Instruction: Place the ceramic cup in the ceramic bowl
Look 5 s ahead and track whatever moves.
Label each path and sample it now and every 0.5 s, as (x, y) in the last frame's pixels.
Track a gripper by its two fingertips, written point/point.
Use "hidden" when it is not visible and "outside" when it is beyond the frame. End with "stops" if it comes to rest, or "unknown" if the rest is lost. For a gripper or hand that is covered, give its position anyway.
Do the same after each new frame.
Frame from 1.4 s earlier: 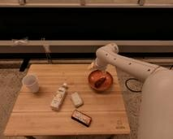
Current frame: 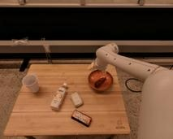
robot's right gripper: (103, 74)/(88, 71) (103, 74)/(88, 71) (103, 74)/(88, 71) (103, 74)/(87, 71) (91, 73)/(75, 73) (76, 72)/(58, 75) (63, 75)/(46, 82) (55, 75)/(37, 84) (50, 74)/(32, 83) stops

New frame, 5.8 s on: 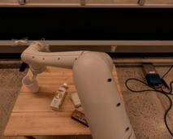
white cup: (31, 84) (31, 84) (31, 84) (31, 84) (31, 83) (33, 82) (39, 79) (50, 76) (62, 75) (74, 73) (86, 72)
robot's right gripper: (49, 74)/(32, 83) (49, 73)/(32, 82) (47, 73)/(30, 82) (46, 74)/(30, 83) (43, 77)/(32, 84) (40, 80)/(38, 81) (45, 77)/(44, 78) (58, 76)/(57, 76) (69, 74)/(68, 75) (81, 74)/(80, 74) (92, 74)/(91, 74)

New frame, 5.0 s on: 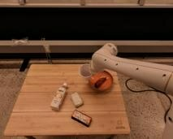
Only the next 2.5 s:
white cup: (86, 72) (90, 73) (92, 73) (92, 73) (94, 75) (96, 77)
robot's right gripper: (92, 74)/(91, 74) (97, 75)/(96, 74) (98, 76)/(96, 75) (103, 75)/(91, 74) (106, 75)/(89, 73) (106, 75)/(89, 73)

